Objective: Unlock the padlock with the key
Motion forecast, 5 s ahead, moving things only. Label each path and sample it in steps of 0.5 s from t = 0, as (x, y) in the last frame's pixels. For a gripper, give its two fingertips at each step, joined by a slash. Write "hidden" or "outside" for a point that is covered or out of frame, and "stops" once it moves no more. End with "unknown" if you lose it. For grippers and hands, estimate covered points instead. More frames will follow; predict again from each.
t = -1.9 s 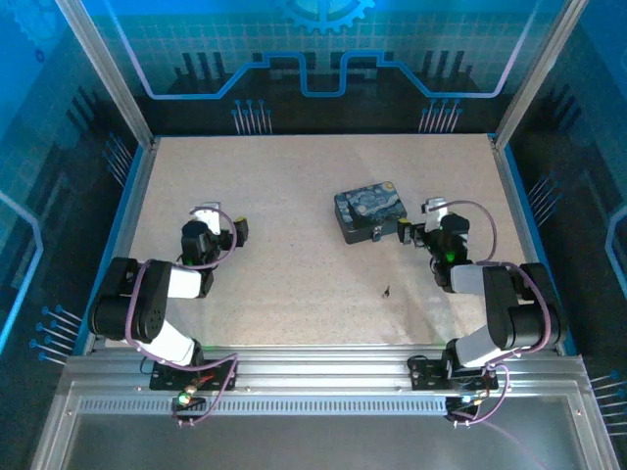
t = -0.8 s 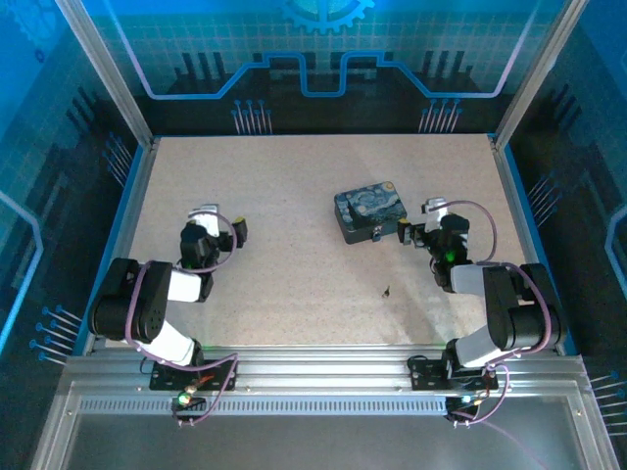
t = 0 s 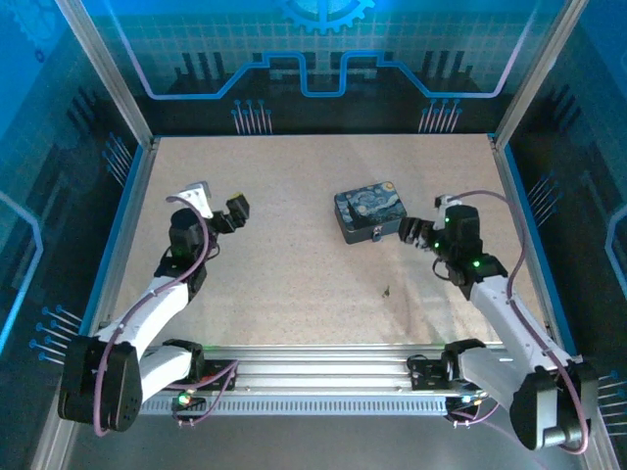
small metal key: (386, 292) hidden hidden hidden hidden hidden hidden hidden (351, 252) hidden hidden
robot's left gripper: (208, 202)/(240, 196) (273, 242)/(301, 238) (282, 249)/(309, 245) (281, 248)/(309, 245) (281, 248)/(309, 245) (280, 248)/(308, 244) (281, 246)/(309, 243) (295, 241)/(320, 235) (312, 237)/(328, 232) (336, 240)/(345, 237) (338, 243)/(348, 239)
robot's right gripper: (406, 222)/(433, 226) (387, 295)/(406, 299) (383, 301)/(396, 304) (381, 294)/(392, 297) (381, 294)/(391, 296) (385, 296)/(390, 297) (384, 293)/(384, 293) (380, 275)/(381, 275) (359, 254)/(360, 254) (350, 256)/(350, 255) (351, 250)/(351, 250)

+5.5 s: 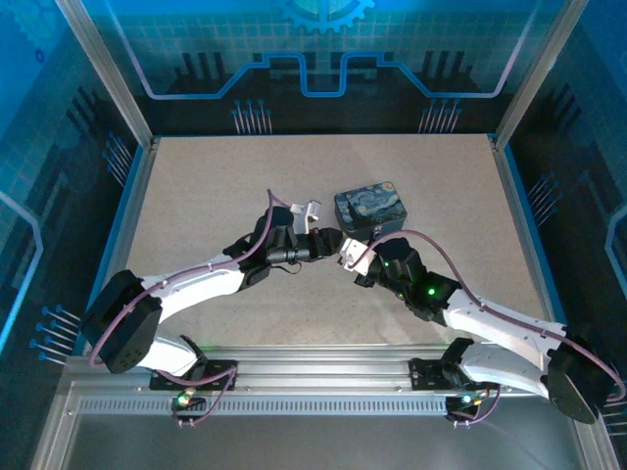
small metal key: hidden hidden (345, 252) (345, 251) (347, 251) (348, 252) (347, 252) (346, 251) (346, 251) (371, 237) (394, 238)
robot's left gripper: (341, 244)/(349, 241) (343, 244)/(347, 242) (344, 243)/(345, 243) (345, 232)/(345, 232) (349, 238)/(349, 238) (349, 239)/(349, 239) (349, 238)/(349, 239) (349, 238)/(349, 239) (344, 235)/(351, 241) (321, 222)/(341, 224) (334, 227)/(357, 221)
robot's right gripper: (346, 250)/(346, 249) (344, 252)/(345, 252) (345, 257)/(349, 249) (354, 260)/(363, 243) (349, 264)/(352, 249) (347, 257)/(349, 247) (345, 255)/(347, 248) (345, 250)/(346, 247) (348, 248)/(348, 248) (375, 243)/(375, 243) (397, 246)/(397, 246)

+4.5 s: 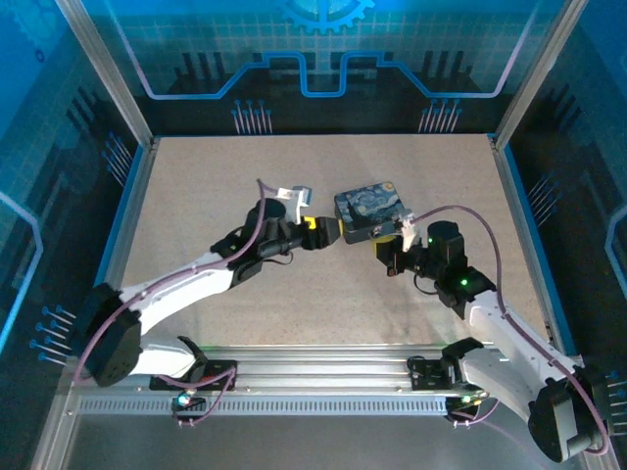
small metal key: (371, 237) (394, 238) (397, 242) (397, 243) (395, 244) (393, 246) (379, 253) (359, 229) (349, 221) (347, 223) (345, 224)
blue patterned tin box: (370, 211) (370, 211) (370, 211) (370, 211) (368, 213) (361, 217) (348, 219) stops
small metal padlock: (377, 236) (377, 236) (377, 236) (377, 236) (373, 237) (357, 243) (338, 243) (338, 243) hidden hidden hidden
robot's left gripper: (320, 222)/(341, 224) (334, 227)/(357, 220) (338, 232)/(360, 225) (334, 233)/(356, 226) (323, 231)/(344, 223) (310, 229)/(330, 220) (294, 221)/(316, 213) (286, 228)/(307, 226) (316, 251)/(334, 254) (324, 245)/(342, 250) (325, 242)/(341, 247)
robot's right gripper: (374, 243)/(375, 243) (397, 246)/(397, 246) (400, 250)/(400, 250) (400, 251)/(400, 251) (399, 253)/(399, 253) (396, 253)/(397, 253) (381, 256)/(381, 256) (359, 228)/(359, 228) (354, 222)/(355, 222) (355, 227)/(355, 227) (349, 229)/(349, 229)

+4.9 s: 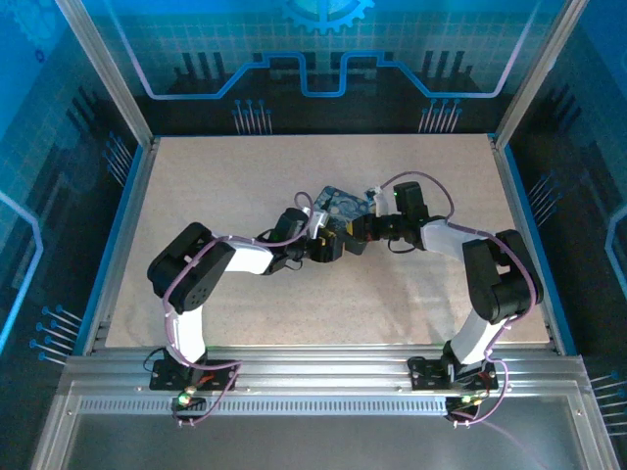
small metal key: (345, 224) (344, 225) (343, 225) (343, 225) (343, 225) (342, 225) (342, 225) (345, 224) (351, 237) (352, 263) (347, 268)
robot's left gripper: (326, 243)/(342, 247) (319, 240)/(337, 246) (316, 237)/(335, 243) (317, 239)/(335, 246) (321, 241)/(335, 247) (324, 240)/(336, 244) (328, 241)/(336, 244) (332, 243)/(337, 245) (333, 253)/(337, 253) (335, 257)/(339, 255) (338, 257)/(342, 255)
robot's right gripper: (349, 229)/(349, 229) (348, 230)/(348, 230) (347, 229)/(347, 229) (347, 229)/(347, 229) (347, 229)/(347, 229) (346, 229)/(347, 229) (346, 229)/(346, 229) (346, 228)/(346, 228) (359, 237)/(360, 237) (359, 274)/(359, 274) (351, 273)/(351, 272)

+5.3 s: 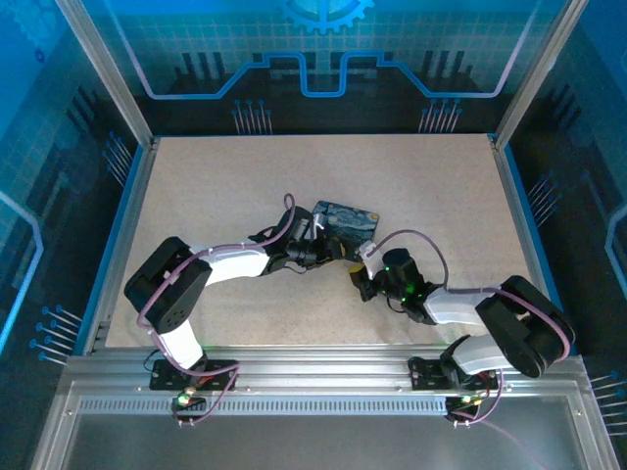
robot's right gripper: (351, 271)/(351, 271) (349, 267)/(350, 267) (349, 264)/(350, 264) (349, 262)/(350, 262) (351, 264)/(351, 263) (354, 268)/(354, 268) (350, 265)/(350, 265) (350, 265)/(350, 264) (350, 264)/(350, 263) (348, 262)/(349, 261) (344, 254)/(345, 254)

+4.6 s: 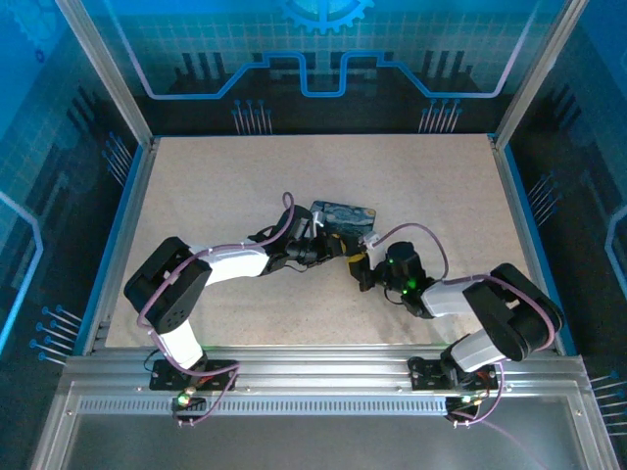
small metal key: (346, 257) (343, 256) (341, 256) hidden hidden (330, 263) (328, 263) (329, 265) hidden hidden hidden
robot's left gripper: (339, 254)/(343, 252) (338, 249)/(342, 247) (337, 255)/(342, 253) (328, 255)/(341, 249) (314, 260)/(325, 251) (319, 259)/(328, 250) (324, 256)/(327, 253) stops
robot's right gripper: (348, 261)/(348, 261) (344, 253)/(344, 253) (343, 261)/(344, 261) (336, 259)/(336, 259) (334, 267)/(334, 266) (331, 267)/(331, 267) (329, 267)/(330, 267) (335, 259)/(343, 257) (331, 273)/(340, 259) (330, 273)/(336, 261) (329, 267)/(333, 260)

